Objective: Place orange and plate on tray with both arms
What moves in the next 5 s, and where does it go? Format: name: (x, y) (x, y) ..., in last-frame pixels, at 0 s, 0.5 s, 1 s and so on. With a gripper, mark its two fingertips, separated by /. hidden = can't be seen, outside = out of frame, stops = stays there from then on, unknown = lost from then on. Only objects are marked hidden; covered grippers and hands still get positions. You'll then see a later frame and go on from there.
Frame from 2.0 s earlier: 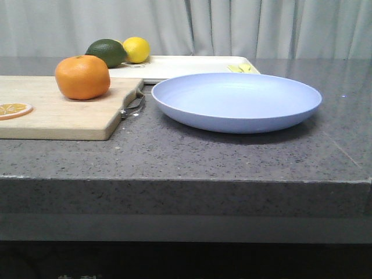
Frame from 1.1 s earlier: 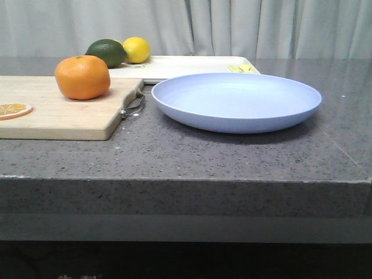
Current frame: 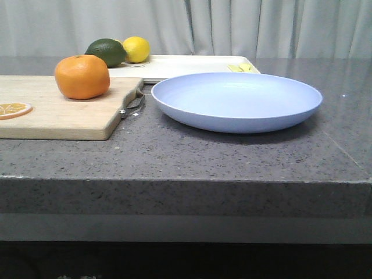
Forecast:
orange: (83, 77) (83, 77) (83, 77) (83, 77) (83, 77) (83, 77) (83, 77) (80, 77) (80, 72) (155, 38) (224, 76)
robot's left gripper: outside outside outside outside outside (70, 67)/(115, 66) (112, 98)/(152, 99) (115, 126)/(154, 127) (117, 133)/(152, 134) (173, 85)/(208, 84) (276, 127)/(319, 132)

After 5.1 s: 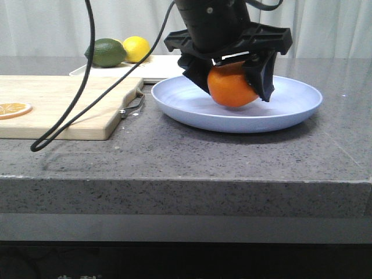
light blue plate: (237, 102) (237, 102) (237, 102) (237, 102) (237, 102) (237, 102) (237, 102) (237, 102) (237, 102) (237, 102) (231, 94)
robot's left gripper: (276, 133)/(319, 139) (271, 132)/(320, 140) (273, 72)/(300, 75) (260, 76)/(260, 76) (180, 59)/(180, 59) outside outside outside stops
robot's right gripper: outside outside outside outside outside outside outside outside outside (305, 68)/(334, 75) (303, 90)/(308, 92)

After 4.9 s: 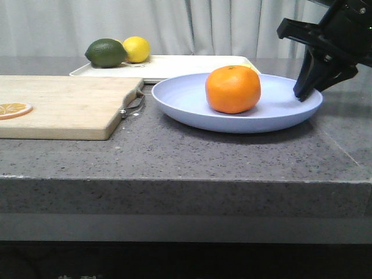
orange: (233, 89) (208, 50) (184, 12) (172, 47) (183, 49) (185, 56) stops
light blue plate: (237, 102) (210, 62) (184, 24) (173, 54) (174, 51) (173, 59) (173, 63) stops
robot's right gripper: (299, 90)/(313, 94) (293, 74)/(296, 76) (244, 26)/(247, 28) (224, 51)/(226, 53) (225, 54)/(226, 56) (220, 57)/(226, 62) (239, 25)/(248, 30) outside outside outside outside

